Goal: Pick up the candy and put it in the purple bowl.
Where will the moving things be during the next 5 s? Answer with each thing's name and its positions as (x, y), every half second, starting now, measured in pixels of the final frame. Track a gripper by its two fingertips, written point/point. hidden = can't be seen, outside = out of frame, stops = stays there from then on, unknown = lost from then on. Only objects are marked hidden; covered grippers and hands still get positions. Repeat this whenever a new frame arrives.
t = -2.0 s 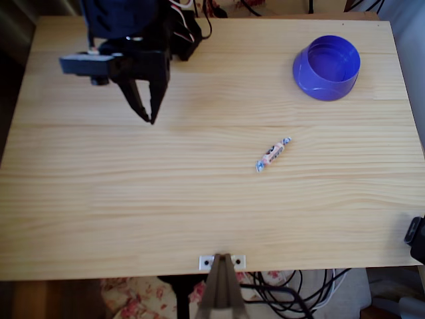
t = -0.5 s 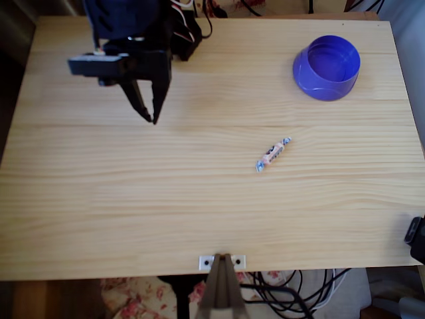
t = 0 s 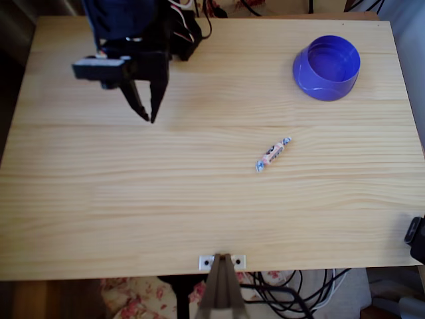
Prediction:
gripper: (152, 123)/(152, 123) (152, 129)/(152, 129) (214, 130)/(214, 130) (260, 138)/(260, 138) (283, 139)/(283, 140) (281, 141)/(283, 144) (287, 148)/(288, 154) (262, 142)/(266, 150) (254, 146)/(260, 154) (277, 146)/(286, 153) (275, 146)/(283, 152)

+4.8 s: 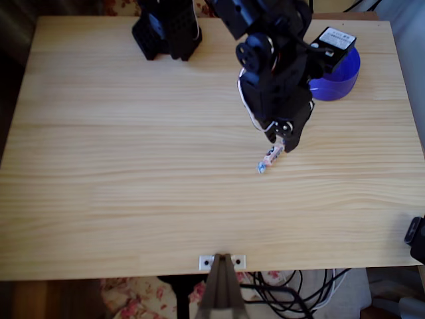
wrapped candy: (274, 155) (274, 156) (277, 159) (278, 159) (288, 159) (309, 158) (358, 41) (361, 11) (355, 35) (341, 59) (332, 73)
gripper: (277, 144)/(285, 150) (273, 150)/(281, 156) (272, 157)/(281, 163) (273, 159)/(282, 165) (273, 159)/(278, 162) (305, 157)/(306, 164) (358, 16)/(361, 22) (366, 11)/(368, 16) (356, 29)/(359, 37) (347, 36)/(348, 38) (261, 159)/(261, 159)

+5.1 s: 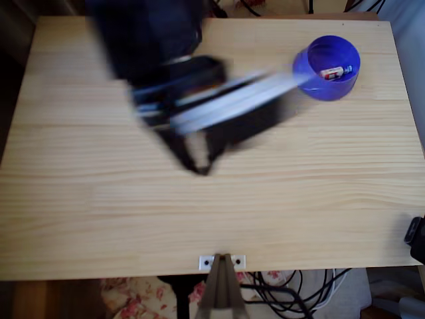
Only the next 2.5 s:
gripper: (211, 173)/(211, 173) (155, 131)/(155, 131) (157, 119)/(157, 119) stops

